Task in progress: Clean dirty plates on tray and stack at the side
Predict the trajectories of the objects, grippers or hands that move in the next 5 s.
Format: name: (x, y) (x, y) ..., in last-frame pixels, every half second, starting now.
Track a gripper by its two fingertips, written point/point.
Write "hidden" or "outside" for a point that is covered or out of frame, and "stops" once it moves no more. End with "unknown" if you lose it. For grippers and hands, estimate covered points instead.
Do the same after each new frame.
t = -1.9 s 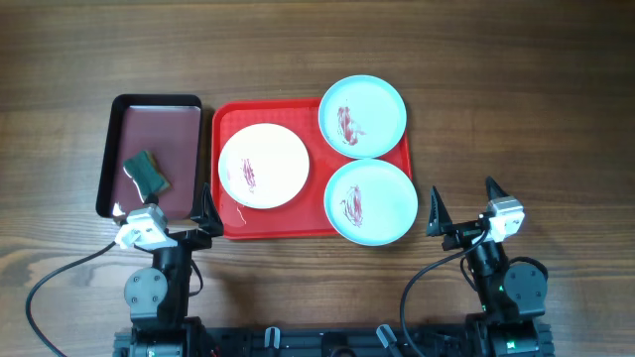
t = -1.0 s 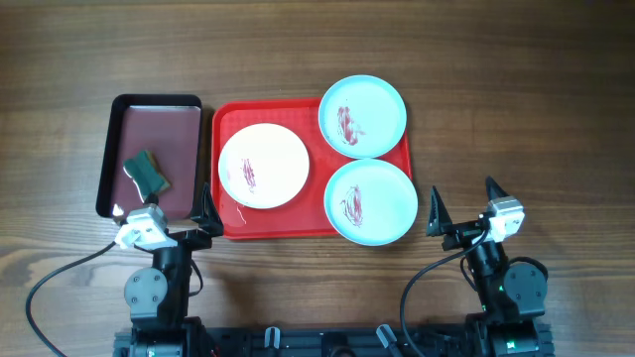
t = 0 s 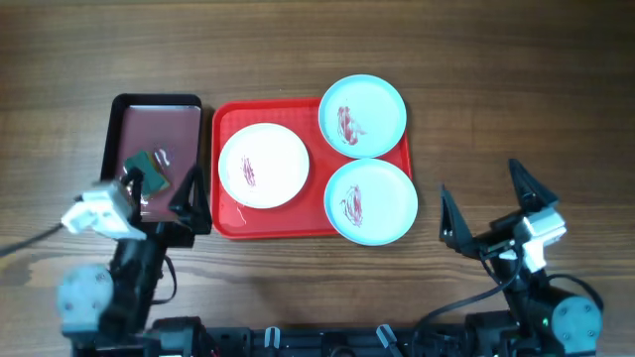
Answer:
green and yellow sponge: (146, 175) (146, 175) (146, 175) (146, 175) (146, 175) (146, 175) (147, 176) (151, 175) (152, 177) (154, 177) (162, 167)
robot's left gripper: (139, 165)/(194, 162) (140, 165)/(192, 142) (144, 176)/(188, 145) (109, 192)/(153, 154) (112, 193)/(155, 156) (123, 187)/(164, 154) (121, 165)/(156, 141) (147, 160)/(147, 159) (129, 177)/(162, 160) (159, 192)/(160, 191) (128, 182)/(163, 161)
robot's right gripper: (443, 182)/(507, 156) (414, 106)/(466, 84) (341, 113)/(376, 109) (308, 148)/(318, 147) (303, 152)/(313, 151) (299, 159)/(300, 159) stops

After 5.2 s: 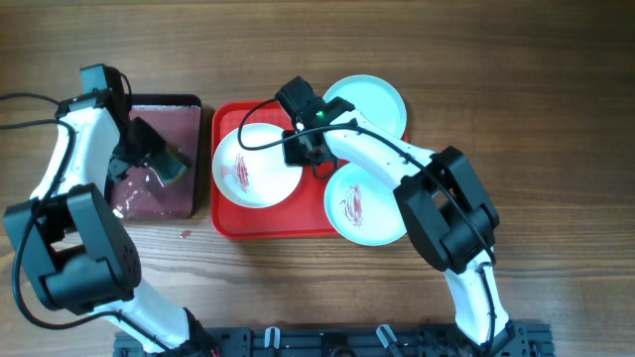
white plate: (258, 166) (258, 166) (257, 165) (264, 160) (266, 165) (261, 169) (258, 168) (265, 160) (271, 152) (261, 164) (257, 173)
green and yellow sponge: (166, 164) (168, 165) (170, 169) (191, 149) (227, 161) (263, 174) (249, 181) (255, 170) (286, 151) (281, 165) (245, 177)
robot's left gripper: (129, 173)/(156, 154) (155, 168)/(172, 153) (165, 166)/(165, 165) (146, 138)/(146, 138) (240, 159)/(240, 159) (271, 161)/(272, 161) (237, 190)/(237, 190) (233, 168)/(233, 168) (284, 153)/(284, 153) (291, 159)/(291, 159) (234, 182)/(234, 182)
robot's right gripper: (299, 158)/(299, 158) (299, 158)/(299, 158) (298, 157)/(299, 157) (309, 150)/(309, 150) (306, 158)/(306, 158) (303, 164)/(304, 164) (298, 165)/(298, 165) (305, 155)/(305, 155) (311, 153)/(311, 153) (298, 159)/(298, 159) (295, 162)/(296, 162)

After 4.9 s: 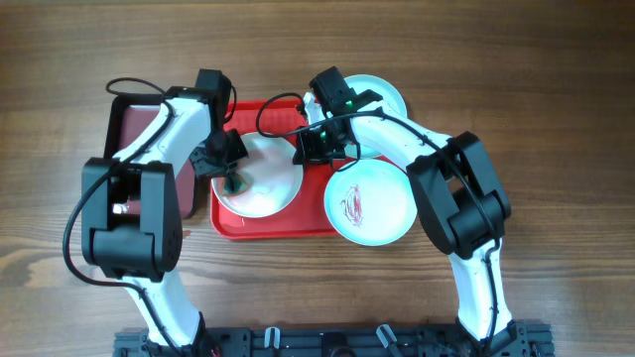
white plate: (257, 175) (258, 170) (258, 169) (260, 167) (256, 168) (277, 147) (298, 132) (303, 115) (302, 117) (300, 123) (296, 167)
green and yellow sponge: (232, 178) (277, 176) (255, 182) (277, 173) (240, 142) (213, 148) (219, 150) stops
robot's left gripper: (228, 176)/(228, 176) (282, 168)/(282, 168) (229, 175)/(229, 175) (276, 140)/(276, 140) (249, 137)/(249, 137) (212, 139)/(213, 139) (222, 144)/(222, 144) stops
robot's right gripper: (295, 162)/(296, 162) (297, 160)/(297, 160) (297, 161)/(297, 161) (301, 158)/(301, 158) (297, 163)/(297, 163) (319, 137)/(319, 136) (334, 123)/(334, 123) (328, 113)/(329, 113) (328, 113)/(329, 113) (323, 119)/(324, 119) (326, 143)/(327, 143)

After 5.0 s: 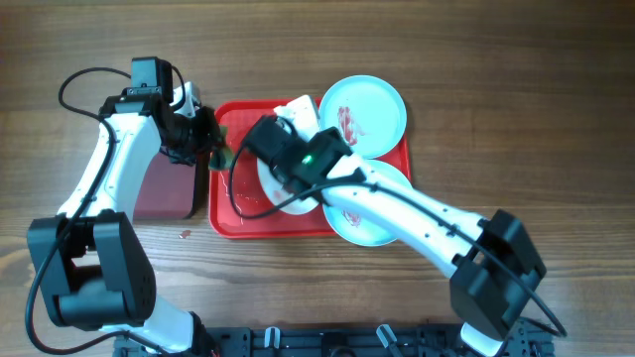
white plate: (296, 167) (443, 92) (459, 143) (457, 150) stops
light blue plate: (369, 202) (369, 202) (369, 202) (369, 202) (369, 202) (348, 201) (294, 185) (284, 186) (281, 178) (282, 176) (277, 189)
green and yellow sponge: (221, 151) (221, 151) (221, 151) (221, 151) (228, 152) (230, 152) (230, 152) (237, 159) (254, 178) (297, 178) (259, 184)
robot's left gripper: (221, 144)/(221, 144) (220, 144)/(221, 144) (220, 144)/(221, 144) (220, 144)/(221, 144) (229, 144)/(229, 144) (229, 144)/(229, 144) (228, 144)/(229, 144) (242, 149)/(242, 149) (253, 174)/(253, 174) (300, 173)/(300, 173) (262, 178)/(262, 178)
robot's right gripper: (326, 143)/(327, 143) (491, 107)/(492, 107) (500, 174)/(500, 174) (452, 143)/(464, 150) (411, 197)/(423, 200) (403, 201)/(404, 201) (329, 190)/(330, 190) (323, 188)/(323, 188) stops

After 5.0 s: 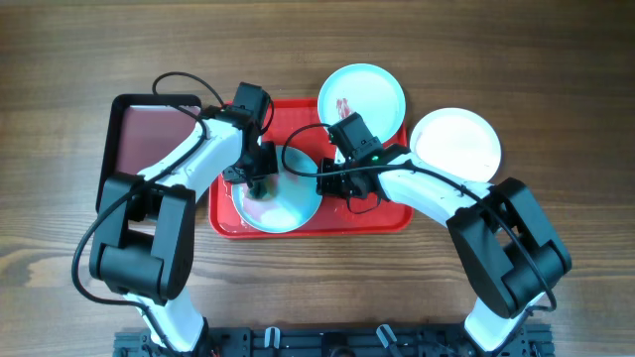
light blue plate: (277, 189) (274, 186) (272, 190) (268, 184) (272, 185) (257, 184) (256, 187) (262, 186) (266, 180) (264, 190) (263, 182)
green and yellow sponge: (259, 184) (298, 184) (264, 202) (274, 201) (293, 195) (277, 172) (249, 180) (269, 186) (287, 177) (252, 187) (270, 203)
robot's left gripper: (262, 178)/(262, 178) (290, 174)/(290, 174) (265, 196)/(265, 196) (274, 192)/(274, 192) (296, 189)/(296, 189) (263, 163)/(263, 163) (242, 174)/(242, 174) (257, 174)/(257, 174) (285, 173)/(285, 173) (249, 183)/(249, 183) (271, 197)/(271, 197)
robot's right gripper: (319, 187)/(319, 187) (316, 186)/(316, 186) (315, 183)/(315, 183) (312, 184)/(312, 184) (316, 184)/(316, 184) (313, 184)/(313, 184) (301, 178)/(312, 178) (308, 183)/(308, 183) stops

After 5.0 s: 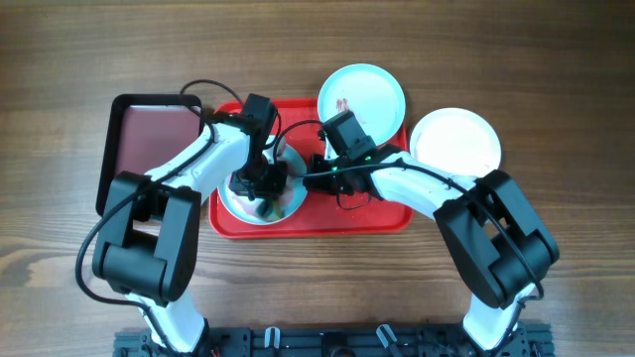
light blue plate: (263, 182) (261, 172) (269, 172) (288, 179) (326, 162) (333, 138) (335, 132) (329, 185) (455, 122) (450, 138) (450, 129)
green and yellow sponge: (270, 203) (238, 175) (281, 158) (242, 138) (252, 154) (259, 154) stops
robot's left gripper: (271, 197)/(271, 197) (229, 164)/(229, 164) (301, 161)/(301, 161) (238, 131)/(238, 131) (256, 147)/(256, 147) (263, 147)/(263, 147) stops
robot's right gripper: (306, 182)/(306, 182) (304, 182)/(305, 182) (308, 180)/(308, 180) (333, 182)/(334, 182) (374, 159)/(375, 159) (357, 133)/(357, 133) (359, 128)/(359, 128) (353, 162)/(354, 162) (503, 134)/(503, 134) (476, 157)/(486, 167) (400, 118)/(415, 126)

